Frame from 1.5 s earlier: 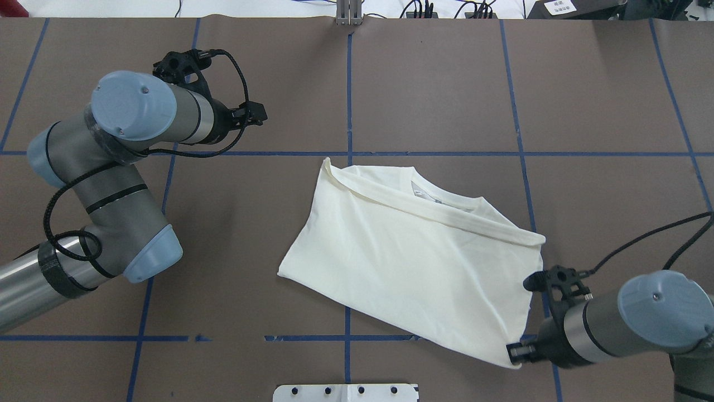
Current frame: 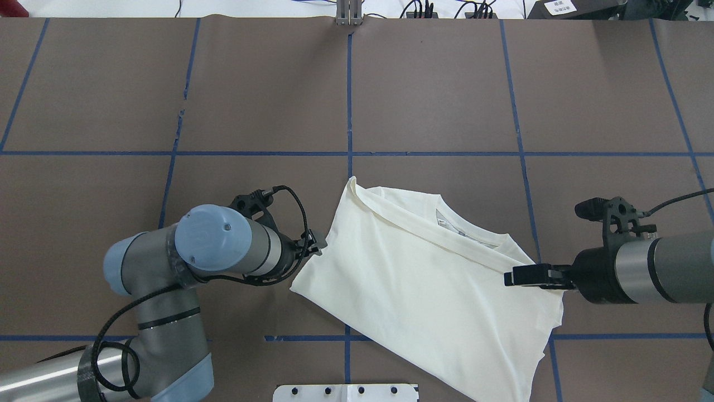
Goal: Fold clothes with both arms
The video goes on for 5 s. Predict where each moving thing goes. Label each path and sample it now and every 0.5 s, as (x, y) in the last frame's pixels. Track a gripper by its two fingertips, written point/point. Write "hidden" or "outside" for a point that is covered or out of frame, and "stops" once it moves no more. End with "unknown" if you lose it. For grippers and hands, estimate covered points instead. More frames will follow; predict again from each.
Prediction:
cream white T-shirt: (438, 286) (438, 286) (438, 286) (418, 271) (369, 230) (348, 206) stops
robot's left gripper: (282, 289)/(318, 268) (291, 293)/(313, 279) (303, 287)/(304, 287) (285, 228)/(286, 228) (268, 143)/(269, 142) (286, 99)/(287, 99) (278, 101)/(289, 95) (243, 113)/(278, 101) (216, 123)/(259, 112) (206, 135)/(251, 123) (204, 137)/(249, 126)
robot's right gripper: (503, 262)/(542, 267) (502, 253)/(541, 259) (503, 251)/(542, 257) (504, 250)/(543, 257) (503, 249)/(542, 256) (502, 249)/(540, 255) (488, 244)/(527, 250) (462, 233)/(502, 240) (401, 241)/(445, 244) (379, 277)/(424, 275) (383, 284)/(427, 282)

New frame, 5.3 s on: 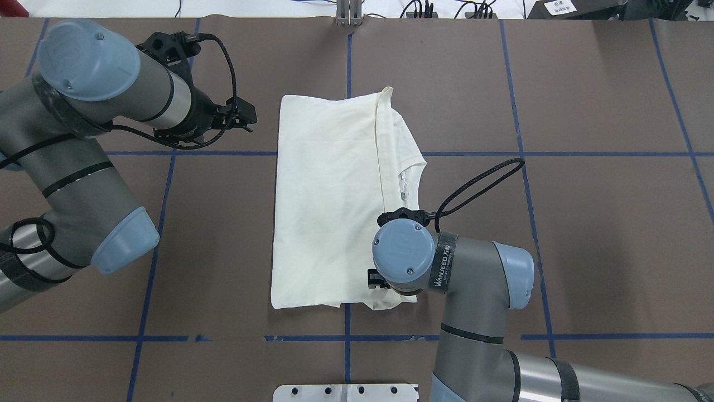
robot's right gripper: (388, 284)/(431, 282) (393, 281)/(435, 279) (397, 279)/(440, 277) (404, 274)/(447, 273) (423, 263)/(466, 261) (427, 252)/(471, 249) (400, 245)/(444, 240) (397, 249)/(439, 244) (400, 254)/(442, 248) (405, 256)/(447, 251) (427, 243)/(469, 239)

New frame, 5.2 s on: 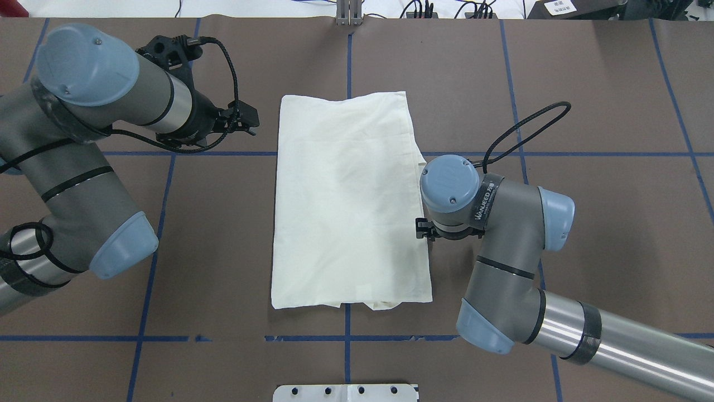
robot's left gripper: (207, 142)/(252, 130) (214, 160)/(257, 147) (259, 255)/(296, 231) (267, 308)/(302, 281) (265, 314)/(297, 290) (274, 311)/(291, 298) (283, 303)/(284, 303) stops
robot's right gripper: (435, 236)/(477, 233) (426, 219)/(471, 218) (414, 216)/(462, 215) (409, 219)/(457, 218) (409, 219)/(456, 218) (409, 219)/(456, 218) (409, 218)/(456, 217) (399, 234)/(446, 240) (374, 273)/(417, 291) (372, 281)/(410, 302) (379, 281)/(416, 302)

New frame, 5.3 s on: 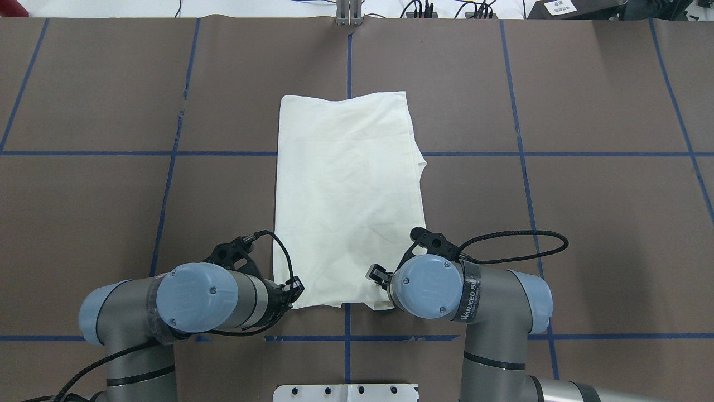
cream white T-shirt: (349, 202) (349, 202) (349, 202) (349, 203) (349, 205) (345, 209) (340, 213) (336, 213) (334, 197) (333, 185) (333, 184)
robot's left gripper: (287, 304)/(288, 303) (287, 304)/(288, 303) (287, 304)/(288, 303) (287, 304)/(288, 303) (286, 306)/(287, 305) (281, 347)/(283, 347) (281, 350)/(283, 350) (271, 266)/(272, 265) (270, 174)/(271, 173) (257, 140)/(261, 138) (244, 137)/(274, 122)
robot's right gripper: (382, 281)/(419, 302) (385, 284)/(415, 301) (394, 292)/(402, 297) (397, 292)/(399, 293) (397, 294)/(399, 295) (395, 325)/(398, 326) (394, 310)/(396, 311) (383, 236)/(385, 237) (370, 170)/(372, 171) (364, 137)/(368, 139) (359, 108)/(385, 124)

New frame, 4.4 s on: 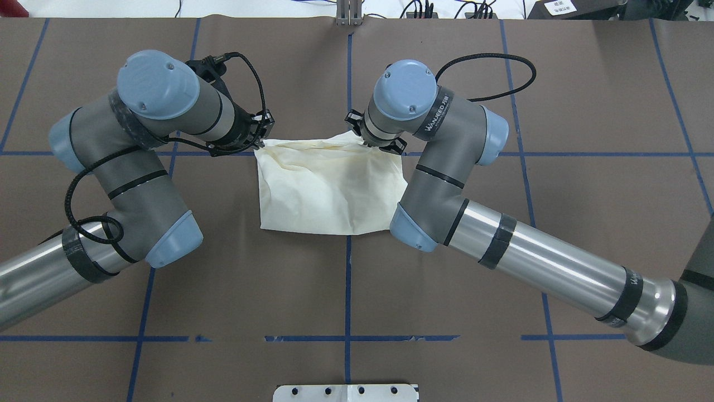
cream white T-shirt: (332, 185) (333, 185) (334, 184) (335, 183) (335, 184) (336, 185) (337, 194) (336, 199) stops
robot's left gripper: (259, 144)/(260, 143) (252, 136)/(271, 126) (237, 144)/(271, 126) (259, 167)/(285, 148) (285, 191)/(312, 174) (281, 223)/(309, 210) (290, 255)/(319, 242) (293, 278)/(322, 264) (234, 247)/(261, 236) (112, 177)/(140, 174) (6, 131)/(46, 138)
robot's right gripper: (368, 142)/(370, 144) (358, 119)/(375, 129) (377, 84)/(414, 104) (410, 68)/(451, 84) (420, 62)/(462, 78) (422, 60)/(465, 76) (423, 58)/(466, 75) (427, 59)/(470, 75) (447, 74)/(491, 87) (507, 89)/(553, 93) (611, 116)/(657, 110)

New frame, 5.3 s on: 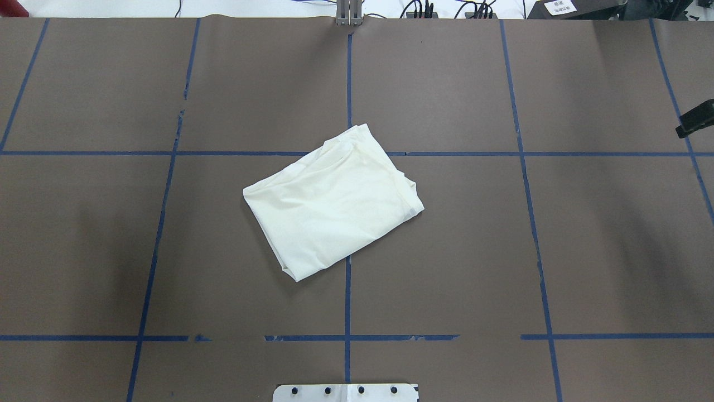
robot's right gripper: (676, 134)/outside outside outside outside outside outside stops

